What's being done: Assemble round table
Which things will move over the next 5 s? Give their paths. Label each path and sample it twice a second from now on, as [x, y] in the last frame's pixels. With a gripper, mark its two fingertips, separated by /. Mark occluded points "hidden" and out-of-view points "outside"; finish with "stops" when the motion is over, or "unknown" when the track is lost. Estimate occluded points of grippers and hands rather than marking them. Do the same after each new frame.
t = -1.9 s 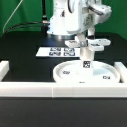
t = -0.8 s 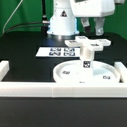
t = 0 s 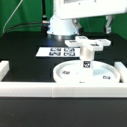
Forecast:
gripper: [83, 34]/[105, 33] [84, 34]/[109, 31] [82, 36]/[104, 32] [82, 37]/[97, 33] [82, 39]/[94, 35] [81, 42]/[92, 37] [81, 45]/[92, 39] [82, 45]/[93, 40] [83, 44]/[91, 41] [82, 44]/[92, 41] [80, 43]/[95, 42]

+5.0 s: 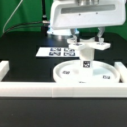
gripper: [80, 43]/[95, 42] [81, 43]/[96, 43] [82, 42]/[95, 44] [85, 42]/[91, 44] [89, 42]/[87, 45] [90, 41]/[86, 46] [90, 34]/[89, 38] [87, 33]/[101, 36] [85, 34]/[104, 35] [81, 34]/[105, 33] [81, 36]/[104, 33]

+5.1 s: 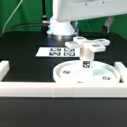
gripper: [81, 36]/[103, 33] [83, 38]/[97, 34] [85, 39]/[93, 34] [84, 43]/[91, 37] [83, 45]/[90, 39] [84, 48]/[92, 42] [84, 47]/[90, 43] [82, 46]/[94, 43] [81, 44]/[97, 44] [81, 43]/[97, 44] [83, 43]/[94, 45]

